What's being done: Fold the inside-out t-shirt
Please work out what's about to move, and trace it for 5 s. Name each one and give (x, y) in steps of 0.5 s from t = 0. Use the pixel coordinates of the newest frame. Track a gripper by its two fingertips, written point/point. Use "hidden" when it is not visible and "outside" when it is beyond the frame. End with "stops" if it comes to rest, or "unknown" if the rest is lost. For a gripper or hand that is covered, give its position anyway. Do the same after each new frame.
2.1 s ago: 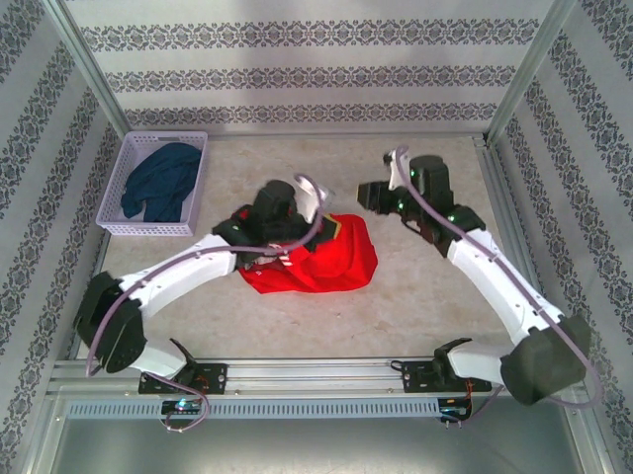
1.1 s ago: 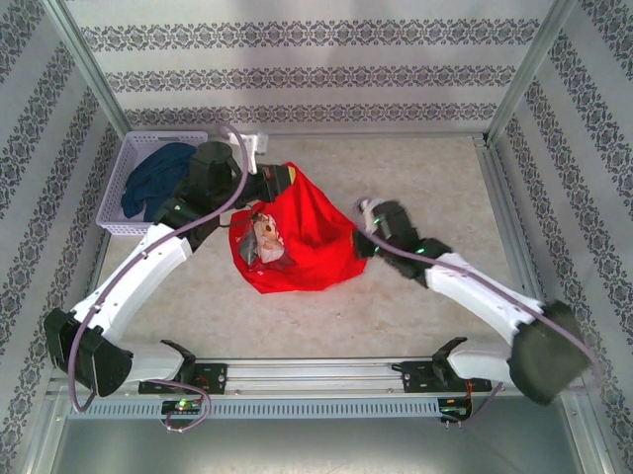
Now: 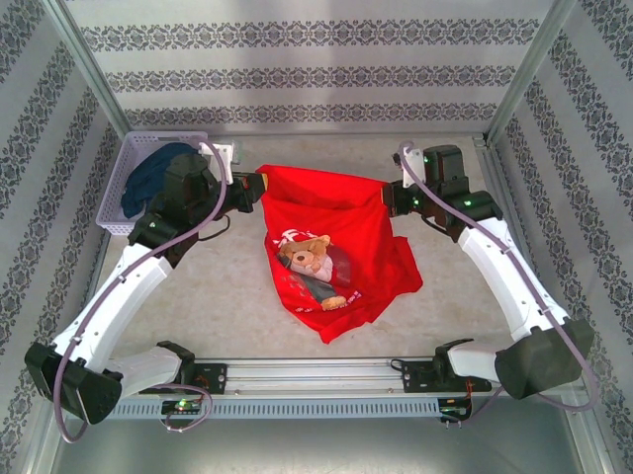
red t-shirt: (336, 246) (338, 247) (342, 261) stops
robot's left gripper: (264, 177)/(265, 177) (266, 183)/(266, 183) (272, 240)/(272, 240) (272, 230)/(273, 230) (252, 232)/(255, 232) (268, 227)/(292, 237) (319, 236)/(325, 239) (317, 228)/(317, 228) (318, 229)/(318, 229) (300, 218)/(300, 218) (266, 225)/(289, 231)
robot's right gripper: (385, 192)/(386, 192) (384, 167)/(385, 166) (352, 238)/(364, 233) (326, 255)/(341, 235) (331, 229)/(331, 229) (324, 211)/(325, 211) (330, 205)/(330, 205) (356, 234)/(374, 229) (335, 257)/(359, 246) (338, 228)/(339, 228) (327, 226)/(327, 226)

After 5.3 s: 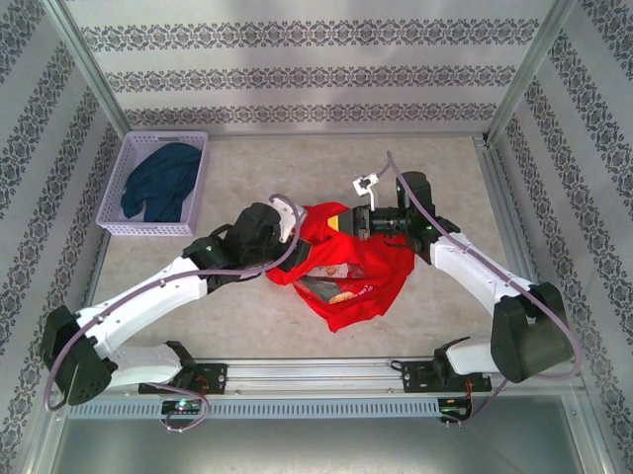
robot's left gripper: (295, 238)/(308, 245) (319, 234)/(329, 241) (322, 231)/(328, 234) (318, 225)/(319, 225) (311, 211)/(311, 211) (310, 209)/(310, 209) (293, 204)/(293, 204) (293, 198)/(293, 198) (293, 199)/(293, 199) (280, 203)/(280, 203) (265, 230)/(278, 228)
robot's right gripper: (329, 222)/(329, 222) (332, 222)/(333, 222) (335, 221)/(335, 221) (346, 213)/(347, 213) (347, 221)/(360, 215) (326, 243)/(345, 237) (347, 218)/(348, 218) (332, 232)/(346, 226) (306, 235)/(320, 238) (334, 228)/(334, 228) (334, 235)/(334, 235)

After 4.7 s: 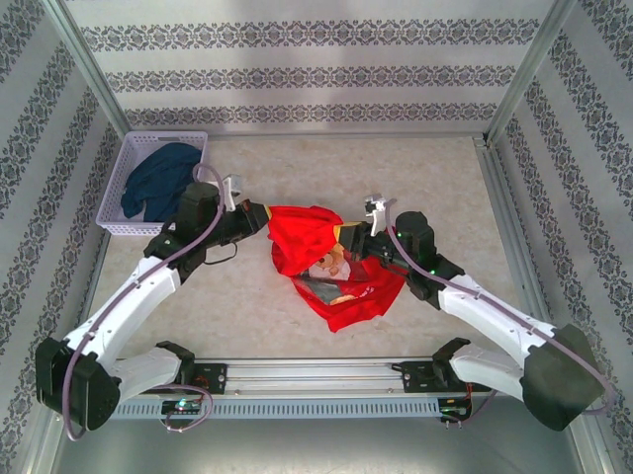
robot's left gripper: (269, 213)/(269, 213) (270, 230)/(288, 232) (308, 227)/(322, 234) (317, 234)/(317, 234) (295, 224)/(295, 224) (314, 281)/(318, 286) (311, 244)/(329, 254) (329, 260)/(330, 260) (329, 253)/(329, 253) (329, 252)/(329, 252) (326, 248)/(326, 248)
robot's right gripper: (336, 228)/(336, 228) (334, 237)/(334, 236) (334, 239)/(335, 239) (337, 239)/(338, 239) (346, 234)/(347, 234) (351, 253)/(352, 253) (361, 264)/(362, 264) (372, 261)/(380, 260) (362, 262)/(379, 256) (334, 275)/(345, 269) (341, 269)/(342, 269)

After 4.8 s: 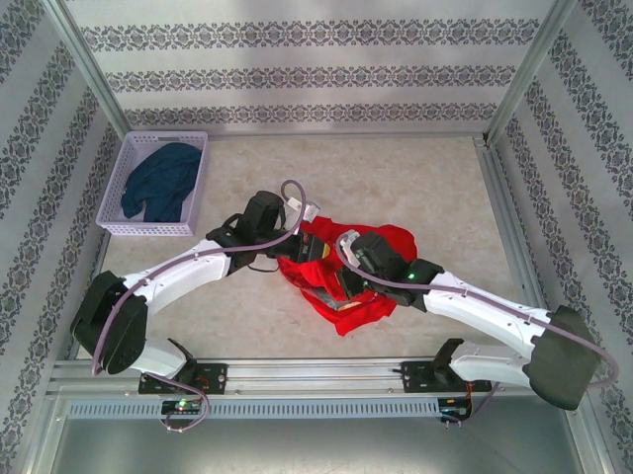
robot's left gripper: (328, 250)/(328, 250) (323, 246)/(323, 246) (322, 246)/(322, 246) (303, 235)/(303, 235) (306, 243)/(307, 243) (267, 251)/(291, 255) (308, 245)/(331, 261) (316, 241)/(317, 241) (292, 203)/(292, 203) (297, 234)/(298, 234) (309, 233)/(309, 234)
robot's right gripper: (339, 273)/(340, 273) (336, 272)/(345, 266) (333, 278)/(335, 278) (350, 257)/(350, 256) (354, 259)/(355, 258) (352, 270)/(353, 269) (351, 273)/(352, 273) (355, 268)/(356, 267) (370, 223)/(371, 222) (368, 244)/(370, 244) (346, 261)/(365, 249)

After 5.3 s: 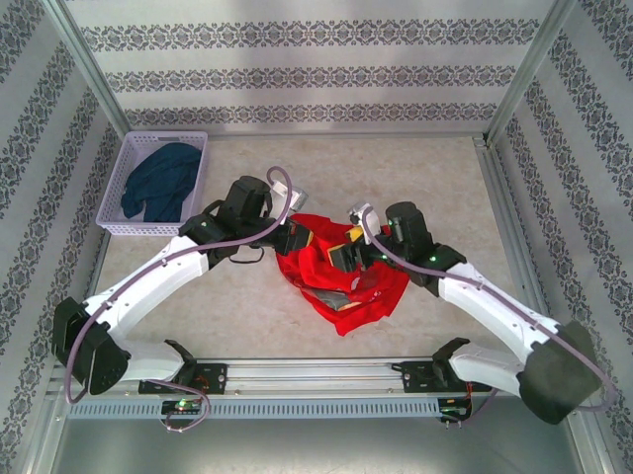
robot's left gripper: (311, 235)/(311, 235) (303, 230)/(303, 230) (283, 232)/(294, 236) (291, 240)/(305, 244) (306, 242)/(310, 243) (302, 238)/(303, 238) (289, 237)/(292, 238) (263, 256)/(279, 259) (289, 252)/(302, 255) (295, 248)/(296, 248) (295, 244)/(295, 244)
robot's right gripper: (328, 252)/(345, 237) (326, 246)/(326, 245) (311, 228)/(312, 228) (316, 222)/(316, 222) (319, 220)/(319, 219) (343, 208)/(344, 208) (343, 217)/(344, 216) (317, 232)/(317, 232) (318, 229)/(319, 228) (328, 221)/(329, 221) (347, 210)/(348, 210)

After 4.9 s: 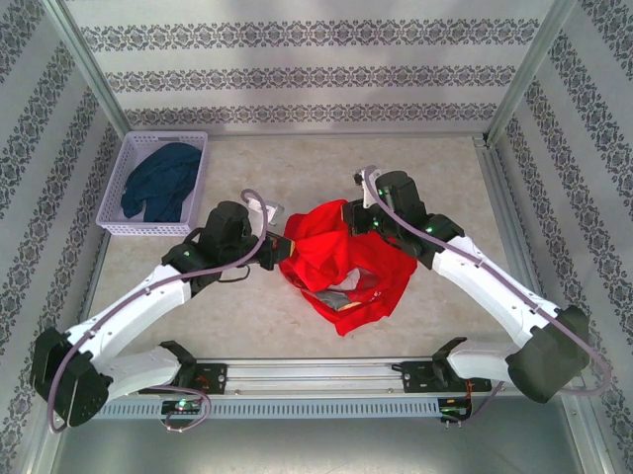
red t-shirt: (346, 265) (348, 265) (347, 267) (347, 268) (346, 267) (342, 173) (329, 219) (330, 219) (333, 222) (349, 240) (349, 241)
robot's left gripper: (293, 244)/(294, 245) (315, 243)/(315, 243) (298, 270)/(308, 278) (272, 244)/(292, 243) (298, 244)/(298, 244) (267, 151)/(268, 151) (247, 256)/(270, 257) (254, 239)/(279, 237) (248, 252)/(273, 250) (253, 253)/(278, 251) (238, 258)/(263, 255)
robot's right gripper: (344, 209)/(345, 209) (359, 208)/(360, 208) (368, 268)/(382, 265) (382, 222)/(404, 223) (376, 231)/(377, 231) (422, 133)/(423, 133) (410, 243)/(432, 246) (345, 236)/(366, 234) (326, 244)/(327, 244) (372, 265)/(387, 264) (292, 234)/(311, 225)

